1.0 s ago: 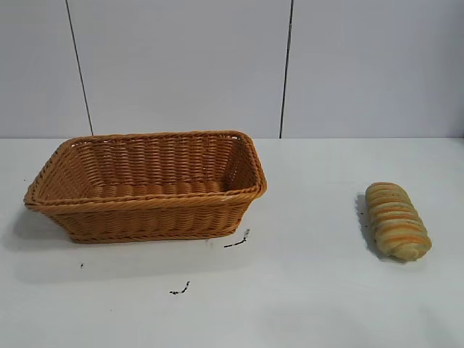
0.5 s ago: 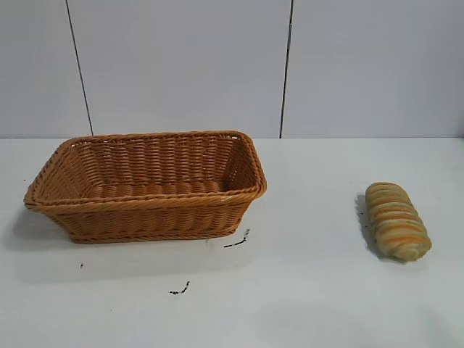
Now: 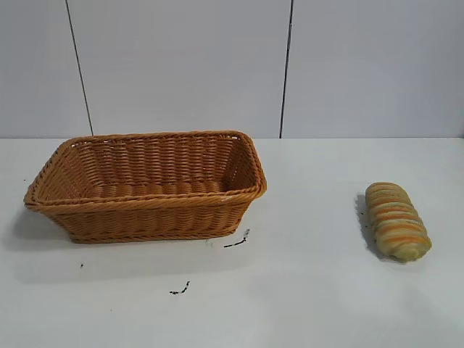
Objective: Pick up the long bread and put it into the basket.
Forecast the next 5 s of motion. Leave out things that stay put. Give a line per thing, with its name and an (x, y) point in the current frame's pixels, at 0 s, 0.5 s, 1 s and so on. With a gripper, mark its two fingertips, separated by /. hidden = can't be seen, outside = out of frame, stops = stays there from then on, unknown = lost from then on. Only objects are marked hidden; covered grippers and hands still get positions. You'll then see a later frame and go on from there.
long striped bread: (397, 221) (397, 221) (397, 221) (397, 221) (397, 221) (397, 209) (398, 151) (399, 92) (355, 59) (239, 68) (160, 113)
robot's right gripper: outside outside (441, 131)/outside (382, 148)/(427, 147) (366, 203)/(408, 202) (362, 220)/(403, 219) (380, 217)/(388, 217) (385, 102)/(392, 102) (352, 61)/(358, 61) (209, 62)/(215, 61) (136, 113)/(137, 109)

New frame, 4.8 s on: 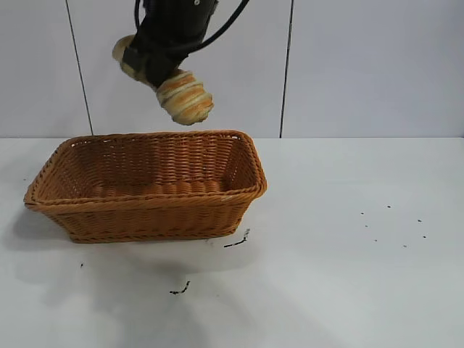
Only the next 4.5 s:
long striped bread: (163, 80) (154, 148) (138, 166) (117, 197) stops
robot's right gripper: (145, 80)/(149, 78) (137, 159)/(138, 155) (121, 171)/(128, 154) (109, 165)/(128, 137) (101, 93)/(140, 82) (225, 82)/(260, 82) (338, 82)/(373, 83) (352, 78)/(388, 82) (416, 59)/outside outside

